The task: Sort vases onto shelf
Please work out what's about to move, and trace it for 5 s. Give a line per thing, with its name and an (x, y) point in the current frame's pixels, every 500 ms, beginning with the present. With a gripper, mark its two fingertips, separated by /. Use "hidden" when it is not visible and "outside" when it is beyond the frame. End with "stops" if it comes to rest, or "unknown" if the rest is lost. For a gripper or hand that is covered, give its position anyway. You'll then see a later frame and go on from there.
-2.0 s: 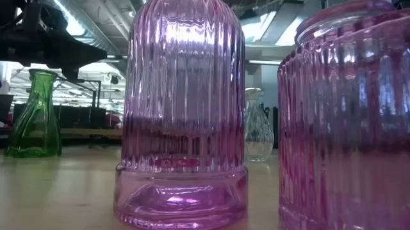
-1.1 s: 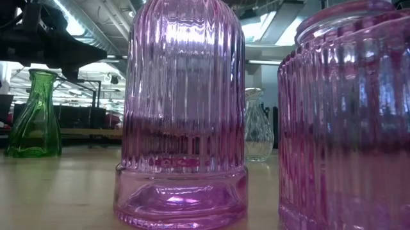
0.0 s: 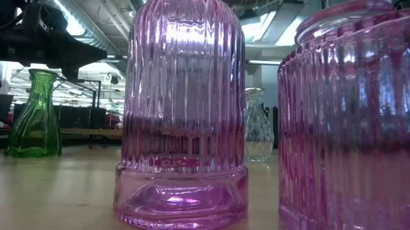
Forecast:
left gripper: (107, 53)/(105, 57) (107, 53)/(105, 57) (106, 36)/(104, 40) (104, 22)/(103, 26) outside outside outside outside outside outside outside
right gripper: outside outside outside outside outside outside outside outside outside (317, 73)/(333, 73) (314, 96)/(332, 96)

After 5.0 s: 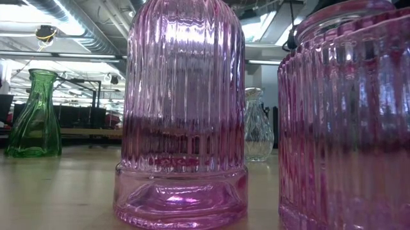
right gripper: (314, 96)/(332, 96) (313, 103)/(328, 103) (300, 90)/(314, 91) (288, 77)/(300, 78) (275, 63)/(286, 65) outside outside outside outside outside outside

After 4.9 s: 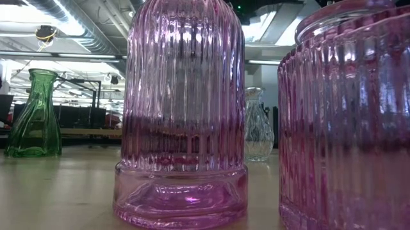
left gripper: outside outside outside outside outside outside outside (153, 69)/(165, 65) (166, 95)/(181, 93) (170, 110)/(187, 108) (170, 114)/(187, 112)

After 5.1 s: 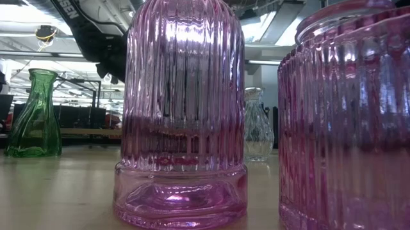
left gripper: (170, 115)/(187, 113) (168, 118)/(186, 116) (168, 118)/(186, 116) (168, 118)/(186, 116) (168, 118)/(186, 116) (168, 118)/(186, 116) (168, 118)/(186, 116) (168, 118)/(186, 116) (169, 119)/(187, 117) (173, 121)/(190, 119) (174, 122)/(191, 120)

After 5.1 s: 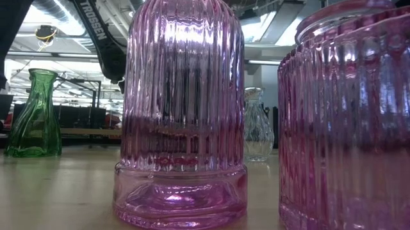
left gripper: (174, 123)/(191, 121) (173, 121)/(190, 119) (171, 118)/(188, 116) (169, 116)/(186, 114) (169, 115)/(186, 113) (160, 83)/(176, 80) (120, 38)/(136, 32) (56, 43)/(76, 34) (49, 59)/(66, 57) (45, 76)/(56, 79) (43, 83)/(53, 85)

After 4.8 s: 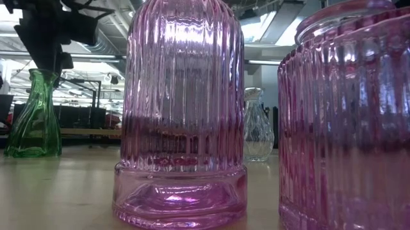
left gripper: (44, 80)/(56, 88) (43, 86)/(50, 80) (131, 61)/(138, 57) outside outside outside outside outside outside outside outside

